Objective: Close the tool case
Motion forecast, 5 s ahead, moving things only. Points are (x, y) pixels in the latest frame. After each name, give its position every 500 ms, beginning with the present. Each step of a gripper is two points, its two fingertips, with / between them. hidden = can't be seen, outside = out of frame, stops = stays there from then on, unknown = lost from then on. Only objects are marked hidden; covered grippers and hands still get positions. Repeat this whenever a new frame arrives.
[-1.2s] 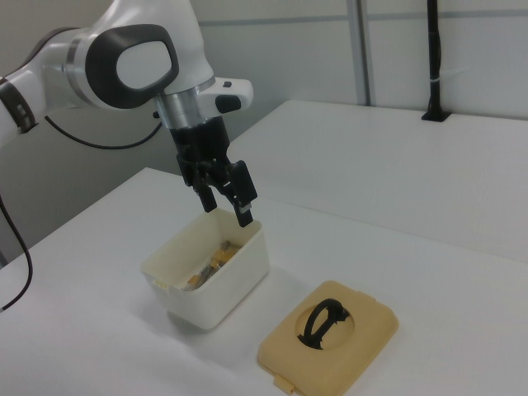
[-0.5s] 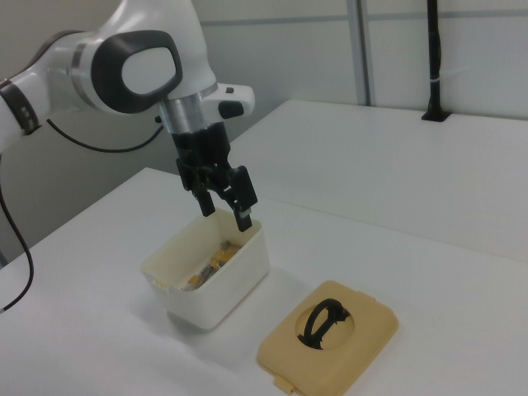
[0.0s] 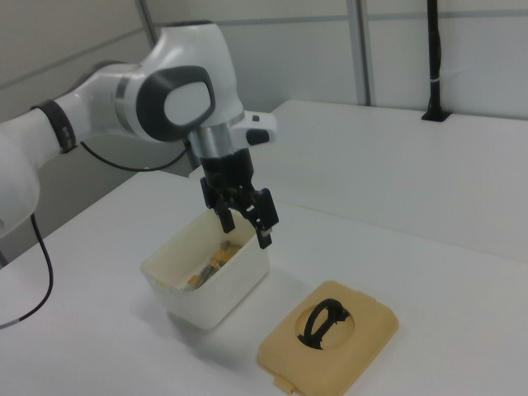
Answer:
tan lid with black handle: (328, 337) (328, 337) (328, 337) (328, 337) (328, 337) (328, 337) (328, 337) (328, 337) (327, 327) (321, 298) (293, 267)
gripper: (267, 246)/(234, 233) (298, 270)/(265, 255) (323, 295)/(291, 280) (329, 304)/(297, 287) (339, 318)/(308, 302) (334, 319)/(309, 307) (333, 324)/(311, 314) (322, 322)/(313, 317) (320, 316)/(317, 315) (313, 283)/(310, 282) (283, 248)/(279, 247)

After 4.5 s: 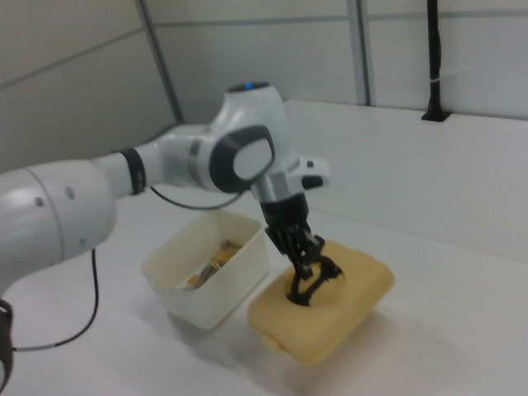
tan lid with black handle: (321, 296) (291, 265) (255, 256) (219, 247) (199, 244) (200, 248) stops
gripper: (309, 279)/(306, 277) (280, 247)/(276, 245) (229, 229)/(225, 228) (197, 220)/(193, 219) (187, 225)/(184, 224) (196, 227)/(179, 220) (203, 222)/(175, 214) (225, 221)/(194, 214) (254, 226)/(221, 217) (260, 226)/(226, 217) (262, 227)/(229, 218)

